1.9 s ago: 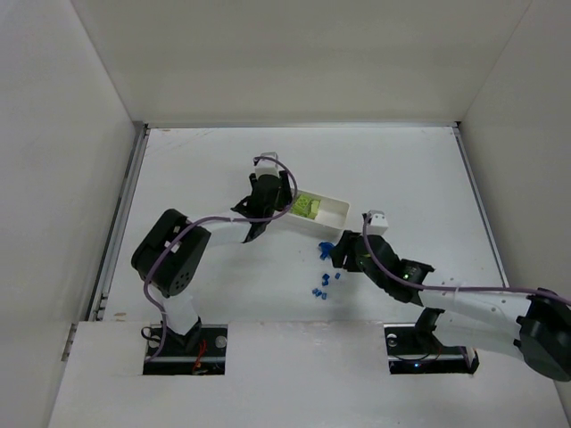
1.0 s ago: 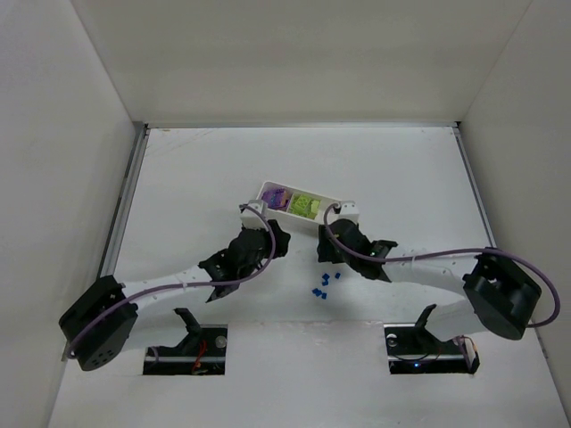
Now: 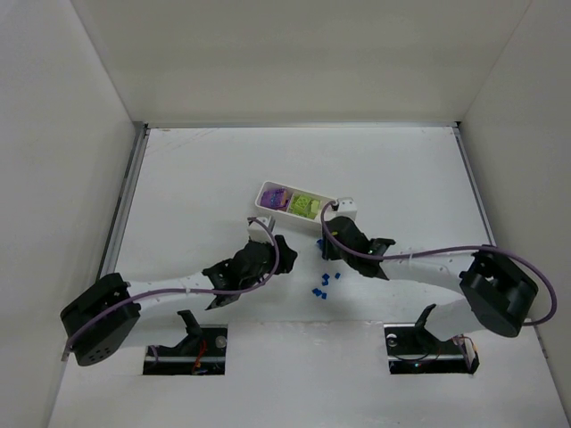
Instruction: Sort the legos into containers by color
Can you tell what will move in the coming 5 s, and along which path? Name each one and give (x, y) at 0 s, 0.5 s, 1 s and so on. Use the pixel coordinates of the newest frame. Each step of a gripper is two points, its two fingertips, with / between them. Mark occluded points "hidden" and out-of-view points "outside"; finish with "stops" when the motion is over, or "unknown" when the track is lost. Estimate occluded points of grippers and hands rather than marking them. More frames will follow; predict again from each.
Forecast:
large blue lego piece: (324, 243) (322, 242) (323, 234) (326, 218) (326, 216) (327, 214) (327, 214) (327, 214) (327, 214) (327, 214) hidden
robot's left gripper: (283, 251)/(296, 252) (283, 251)/(296, 253) (283, 251)/(296, 253) (289, 254)/(302, 256) (307, 255)/(320, 260) (322, 255)/(329, 258) (326, 253)/(331, 256) (320, 244)/(326, 246) (313, 225)/(318, 226) (320, 219)/(325, 220) (335, 215)/(341, 216)
robot's right gripper: (322, 244)/(331, 243) (319, 247)/(327, 246) (320, 241)/(325, 240) (327, 217)/(332, 216) (324, 211)/(336, 211) (341, 224)/(350, 225) (343, 242)/(352, 243) (338, 270)/(345, 270) (332, 271)/(340, 272) (335, 273)/(337, 273) (339, 260)/(341, 260)

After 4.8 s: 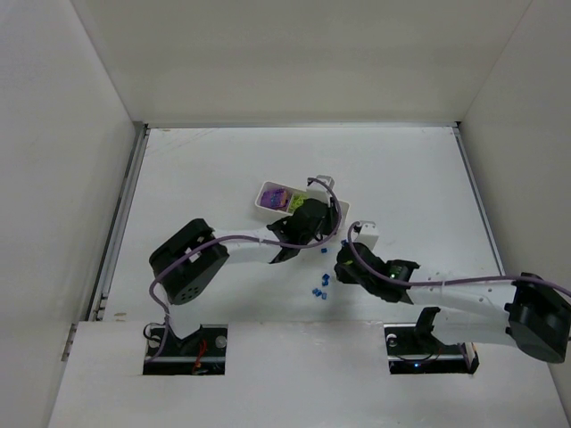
robot's left gripper: (335, 215)/(340, 216) (322, 206)/(333, 208) (316, 243)/(326, 247) (318, 249)/(328, 252) (321, 245)/(329, 247) (320, 247)/(329, 250) (323, 247)/(328, 249) (315, 247)/(321, 249) (304, 227)/(310, 228) (306, 216)/(312, 217) (326, 211)/(335, 212)
robot's right gripper: (336, 267)/(338, 267) (346, 243)/(348, 243) (332, 205)/(341, 206) (343, 220)/(353, 222) (343, 237)/(355, 240) (343, 240)/(357, 244) (341, 242)/(355, 245) (340, 243)/(353, 246) (340, 241)/(347, 242) (341, 243)/(345, 243) (344, 236)/(347, 237)

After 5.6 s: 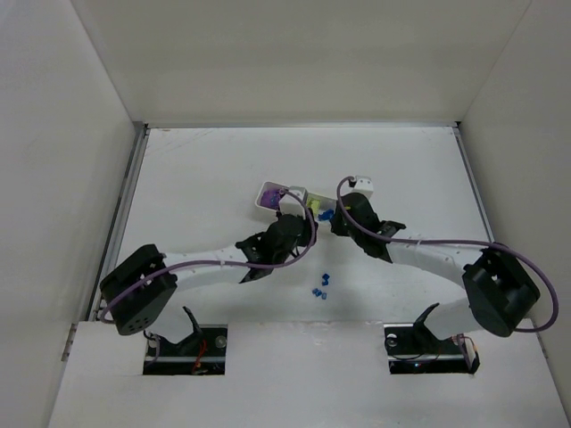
small blue lego: (326, 276) hidden hidden hidden hidden hidden hidden hidden hidden hidden (335, 224)
small blue lego: (315, 291) hidden hidden hidden hidden hidden hidden hidden hidden (323, 218) (323, 218)
robot's left gripper: (306, 222)/(317, 224) (310, 277)/(318, 283) (310, 290)/(317, 295) (311, 288)/(318, 293) (313, 287)/(316, 290) (297, 276)/(301, 278) (287, 258)/(291, 259) (320, 217)/(324, 217) (325, 205)/(330, 206) (311, 237)/(320, 240) (320, 280)/(329, 285)
robot's right gripper: (333, 219)/(337, 220) (332, 220)/(340, 220) (332, 257)/(340, 257) (326, 263)/(338, 262) (324, 276)/(336, 274) (320, 276)/(330, 274) (322, 275)/(326, 275) (336, 258)/(340, 258) (346, 245)/(350, 245) (338, 219)/(342, 220) (338, 214)/(349, 217)

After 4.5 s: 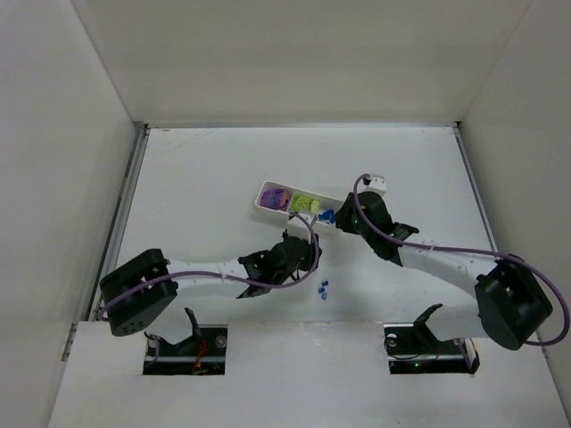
small blue lego: (325, 283) hidden hidden (325, 283) hidden hidden hidden hidden hidden hidden (338, 225)
small blue lego: (321, 290) hidden hidden hidden (294, 251) (296, 229) hidden hidden (327, 221) stops
robot's left gripper: (311, 246)/(321, 250) (319, 282)/(328, 287) (318, 286)/(322, 289) (309, 278)/(312, 280) (290, 251)/(293, 252) (288, 230)/(291, 230) (319, 215)/(322, 215) (324, 203)/(331, 204) (311, 245)/(320, 248) (314, 280)/(324, 286) (319, 290)/(329, 296)
robot's right gripper: (336, 214)/(342, 216) (339, 220)/(350, 223) (332, 255)/(342, 256) (325, 273)/(337, 272) (319, 279)/(328, 277) (323, 281)/(328, 280) (334, 267)/(339, 267) (345, 251)/(349, 252) (334, 222)/(338, 223) (331, 205)/(344, 208) (341, 221)/(353, 223)

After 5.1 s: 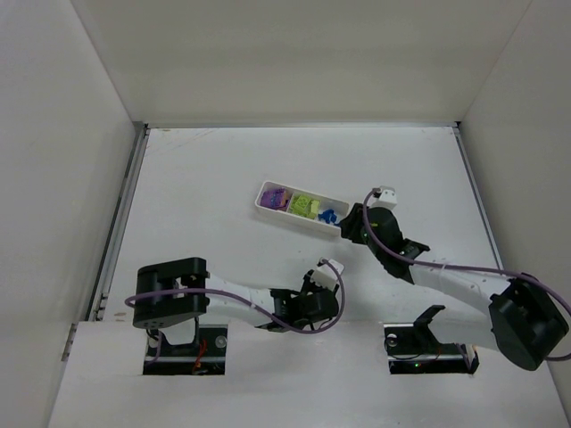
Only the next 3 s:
robot's left gripper: (320, 290)/(329, 296) (323, 291)/(327, 293) (310, 234)/(314, 235) (326, 205)/(336, 206) (283, 198)/(316, 202) (195, 233)/(224, 217) (188, 252)/(215, 233)
robot's right gripper: (341, 221)/(354, 224) (342, 220)/(355, 223) (375, 224)/(375, 224) (372, 224)/(375, 225) (370, 223)/(375, 226) (366, 221)/(382, 230) (371, 223)/(388, 233)

